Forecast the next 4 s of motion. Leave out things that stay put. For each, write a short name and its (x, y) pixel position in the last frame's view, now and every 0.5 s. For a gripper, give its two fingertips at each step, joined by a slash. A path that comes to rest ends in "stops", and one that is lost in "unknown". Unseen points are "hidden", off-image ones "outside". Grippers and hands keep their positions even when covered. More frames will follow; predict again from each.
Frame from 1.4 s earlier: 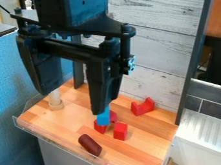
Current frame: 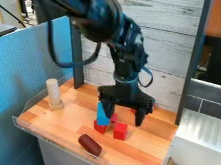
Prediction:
blue rectangular block: (103, 113) (103, 113) (103, 113) (104, 113) (105, 114) (106, 114) (125, 113) (144, 114) (147, 120)
black robot gripper: (109, 118)/(138, 126) (112, 111)/(137, 113) (101, 106)/(125, 107) (93, 106)/(116, 108) (95, 112)/(115, 114) (97, 118)/(114, 119) (116, 118)/(132, 120) (135, 117)/(151, 122) (138, 123)/(153, 128)

